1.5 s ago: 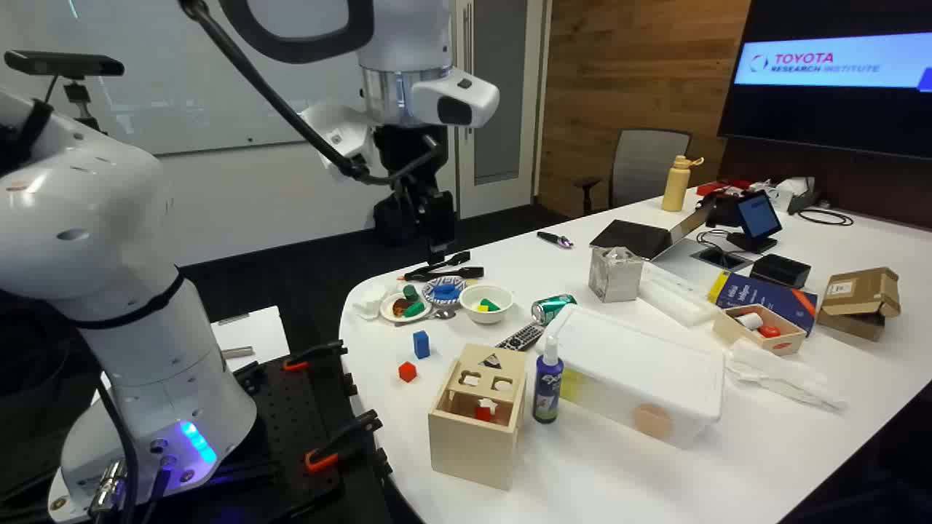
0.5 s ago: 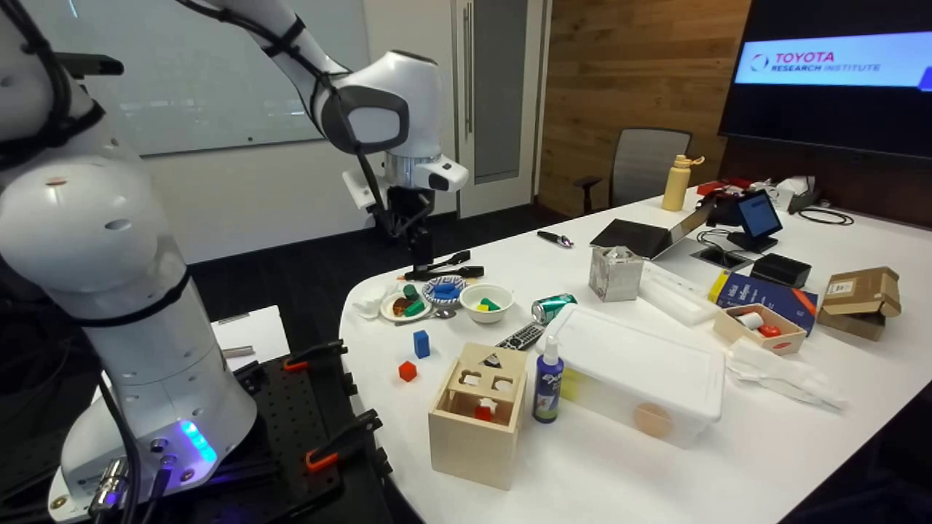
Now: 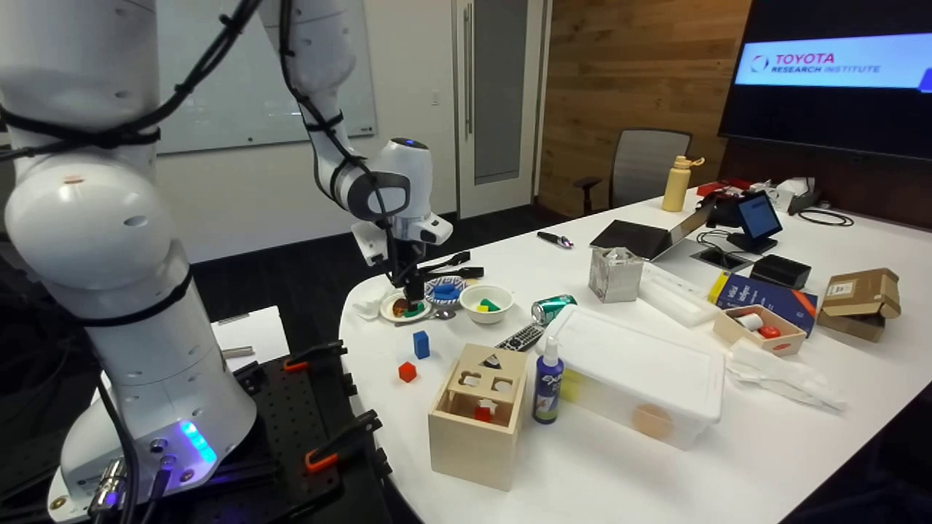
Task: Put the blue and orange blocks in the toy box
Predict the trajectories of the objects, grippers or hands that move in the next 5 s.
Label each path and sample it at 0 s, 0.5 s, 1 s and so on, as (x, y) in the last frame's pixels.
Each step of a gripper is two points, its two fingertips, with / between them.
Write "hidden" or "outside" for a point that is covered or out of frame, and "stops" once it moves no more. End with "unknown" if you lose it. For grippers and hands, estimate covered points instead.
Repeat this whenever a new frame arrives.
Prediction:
blue block: (421, 345) (421, 345) (421, 345) (421, 345) (423, 346) (439, 344) (459, 341) (478, 338) (489, 351) (496, 362) (501, 373)
gripper: (414, 309)/(401, 288) (428, 341)/(417, 319) (427, 347)/(419, 327) (425, 352)/(421, 333) (427, 354)/(425, 345) (435, 341)/(434, 334) (454, 317)/(454, 309) (484, 345)/(486, 334) (494, 351)/(497, 340) (496, 367)/(499, 355) (506, 381)/(509, 369)

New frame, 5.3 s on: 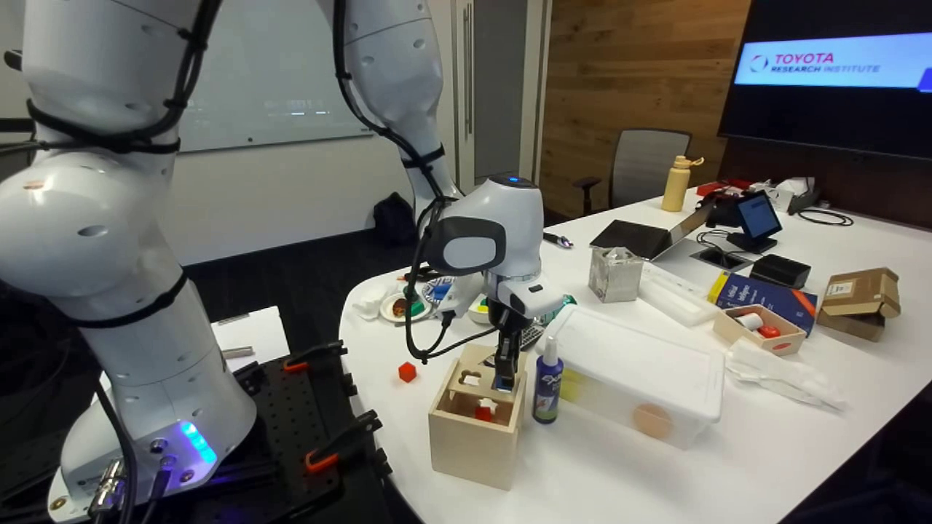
blue block: (504, 378) (505, 378) (504, 378) (497, 396) (490, 414) stops
gripper: (509, 384)/(512, 372) (510, 383)/(513, 370) (509, 383)/(512, 371) (494, 392)/(498, 380) (483, 396)/(493, 371) (465, 374)/(473, 345) (424, 332)/(424, 310) (408, 341)/(398, 320) (416, 366)/(395, 345) (420, 375)/(397, 355) (410, 378)/(397, 367)

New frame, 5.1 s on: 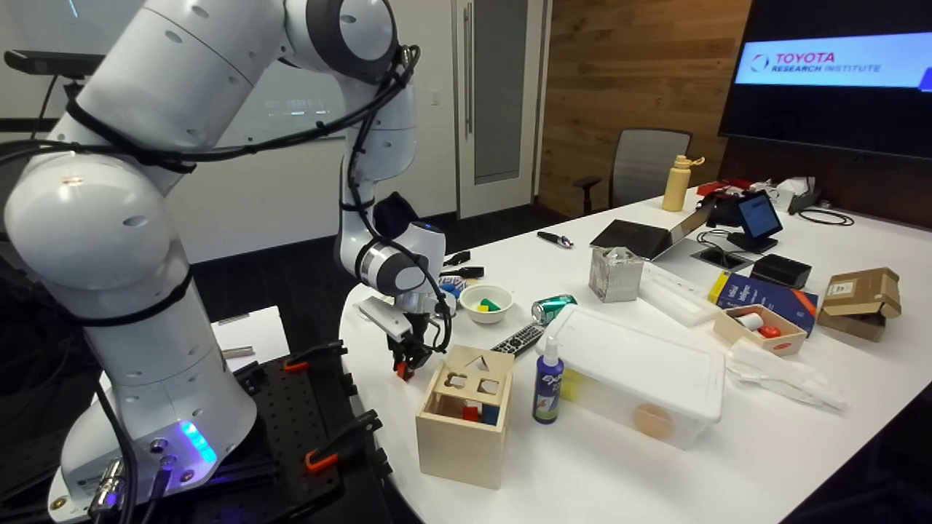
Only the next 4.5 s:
orange block: (405, 370) (406, 346) (412, 322) (458, 327) (484, 349) (482, 363) (478, 372) (482, 373) (488, 377) (487, 380)
gripper: (408, 377)/(399, 369) (410, 362)/(403, 355) (409, 329)/(406, 320) (454, 335)/(455, 324) (477, 356)/(479, 346) (477, 371)/(480, 360) (471, 380)/(476, 369) (476, 380)/(480, 369) (480, 384)/(485, 373) (481, 387)/(486, 376)

